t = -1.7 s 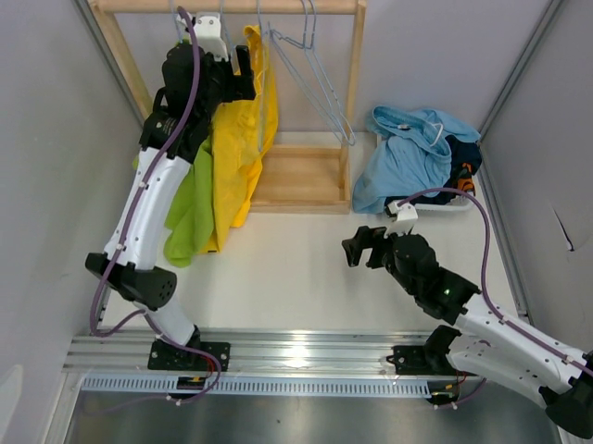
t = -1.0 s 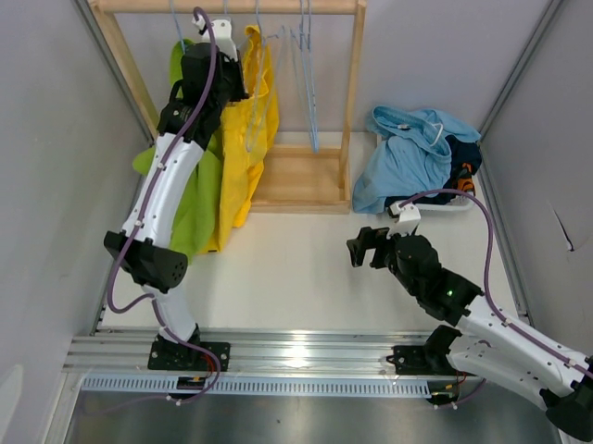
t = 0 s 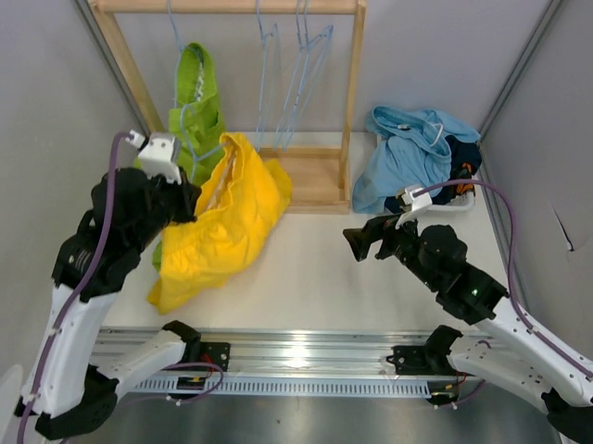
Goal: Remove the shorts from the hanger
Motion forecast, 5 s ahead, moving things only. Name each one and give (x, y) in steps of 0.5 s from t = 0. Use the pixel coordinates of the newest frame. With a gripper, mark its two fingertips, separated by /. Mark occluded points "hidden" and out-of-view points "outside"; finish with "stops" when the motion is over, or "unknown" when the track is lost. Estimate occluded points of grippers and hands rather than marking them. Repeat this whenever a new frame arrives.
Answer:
yellow shorts: (222, 225) (236, 256) (247, 272) (257, 268) (288, 267) (277, 311) (416, 103) (440, 141) (435, 156) stops
light blue wire hanger: (204, 174) (236, 208) (251, 224) (249, 220) (252, 205) (249, 186) (211, 202) (211, 210) (229, 173) (250, 150) (273, 92)
robot's left gripper: (200, 188)/(200, 188) (227, 253)/(227, 253) (232, 251)/(232, 251) (228, 250)/(228, 250) (231, 249)/(231, 249) (245, 204)/(245, 204) (202, 232)/(202, 232) (210, 228)/(210, 228) (225, 176)/(225, 176) (252, 152)/(252, 152) (284, 82)/(284, 82)
robot's right gripper: (345, 230)/(376, 218) (338, 246)/(363, 226) (323, 231)/(349, 209) (334, 208)/(335, 208) (382, 192)/(382, 192) (302, 269)/(302, 269) outside (413, 131)/(413, 131) (403, 176)/(434, 185) (405, 194)/(437, 202) (405, 201)/(436, 209)

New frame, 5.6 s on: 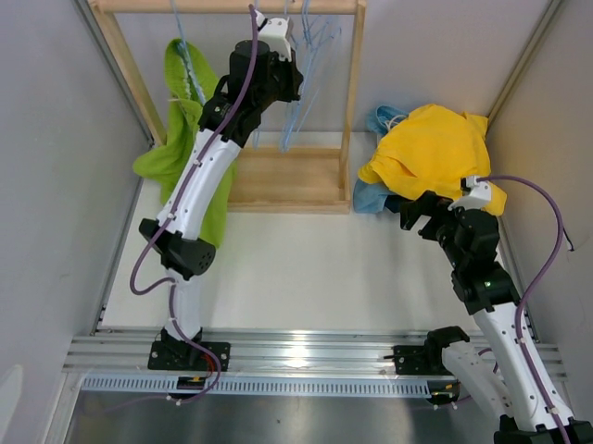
green shorts: (192, 159) (192, 159) (192, 159) (192, 159) (196, 166) (197, 166) (199, 154) (190, 155) (216, 225) (253, 252) (296, 266)
light blue wire hanger: (193, 79) (193, 79) (193, 79) (193, 79) (193, 79) (193, 79) (193, 65) (163, 65) (217, 165) (256, 205) (256, 212)
robot's left gripper: (300, 77)/(300, 77) (294, 64)/(294, 64) (274, 79)/(297, 80) (139, 68)/(183, 68) (188, 105)/(223, 102) (192, 90)/(219, 86) (207, 85)/(207, 85) (176, 90)/(176, 90) (219, 212)/(219, 212) (243, 261)/(243, 261) (226, 266)/(226, 266)
robot's right gripper: (402, 204)/(433, 211) (398, 205)/(429, 211) (398, 205)/(429, 211) (399, 207)/(430, 213) (403, 212)/(434, 218) (401, 213)/(432, 219) (401, 213)/(432, 220) (396, 211)/(426, 215) (379, 208)/(403, 195) (363, 209)/(384, 190) (354, 204)/(368, 190)

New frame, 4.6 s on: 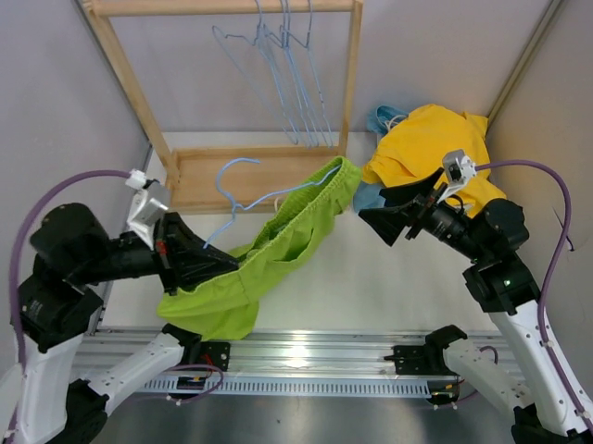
green shorts: (259, 255) (303, 268) (297, 251) (319, 249) (360, 248) (423, 156) (419, 160) (420, 165) stops
light blue wire hanger: (262, 210) (255, 213) (247, 195) (200, 155) (166, 148) (176, 174) (192, 140) (218, 78) (227, 69) (220, 74) (227, 75)
robot's left gripper: (240, 262)/(240, 262) (228, 266)/(228, 266) (235, 246)/(235, 246) (228, 232)/(228, 232) (195, 185)/(195, 185) (197, 222)/(197, 222) (201, 177)/(201, 177) (238, 98)/(238, 98) (256, 78)/(258, 76) (230, 136)/(253, 128) (179, 219)/(211, 230)
robot's right gripper: (361, 210)/(381, 190) (359, 198)/(362, 196) (415, 162)/(416, 162) (446, 168)/(447, 168) (381, 178)/(382, 178) outside (415, 157)/(444, 170) (411, 179)/(439, 191) (398, 196)/(426, 205) (391, 203)/(420, 211) (416, 184)/(445, 187)

